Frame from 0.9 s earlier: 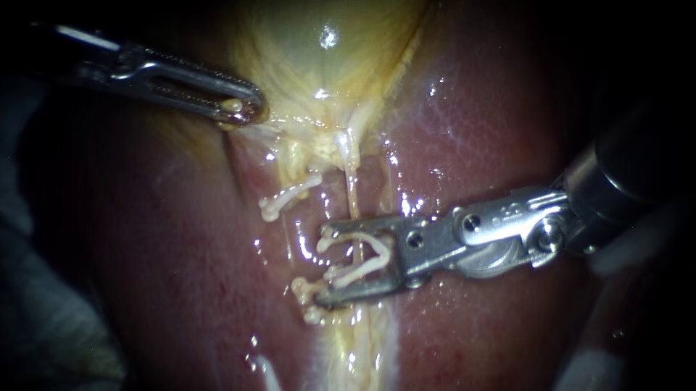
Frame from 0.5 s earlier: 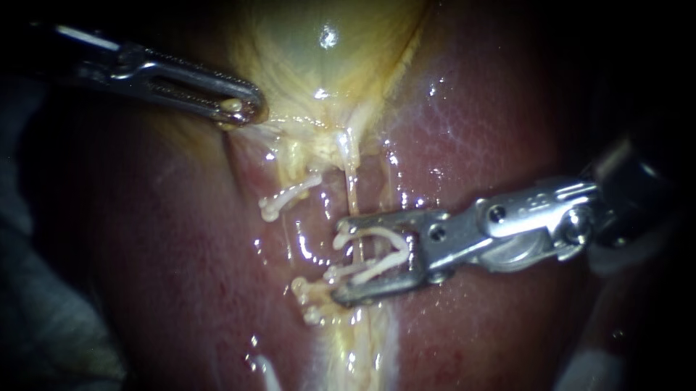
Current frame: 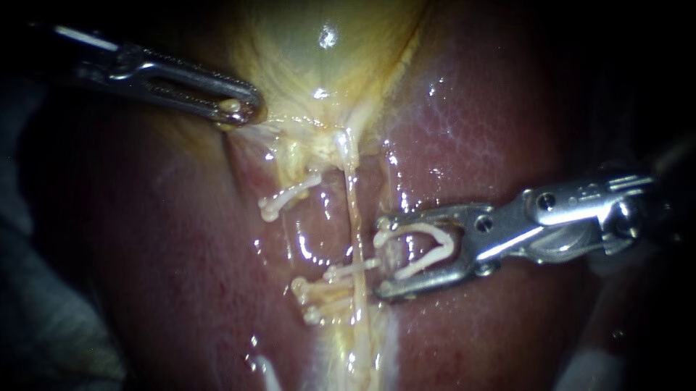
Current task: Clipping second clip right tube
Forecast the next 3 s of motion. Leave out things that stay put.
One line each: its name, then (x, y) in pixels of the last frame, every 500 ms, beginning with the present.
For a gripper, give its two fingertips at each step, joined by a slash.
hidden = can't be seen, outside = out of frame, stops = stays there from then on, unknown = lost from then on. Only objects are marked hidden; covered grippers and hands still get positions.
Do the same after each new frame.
white surgical clip: (416, 248) (415, 236) (379, 245) (347, 254) (336, 263) (336, 267) (338, 268)
right gripper: (378, 222)/(375, 292) (382, 213)/(376, 272) (350, 224)/(339, 278) (319, 236)/(307, 286) (298, 251)/(294, 295) (296, 265)/(294, 295) (295, 274)/(298, 289)

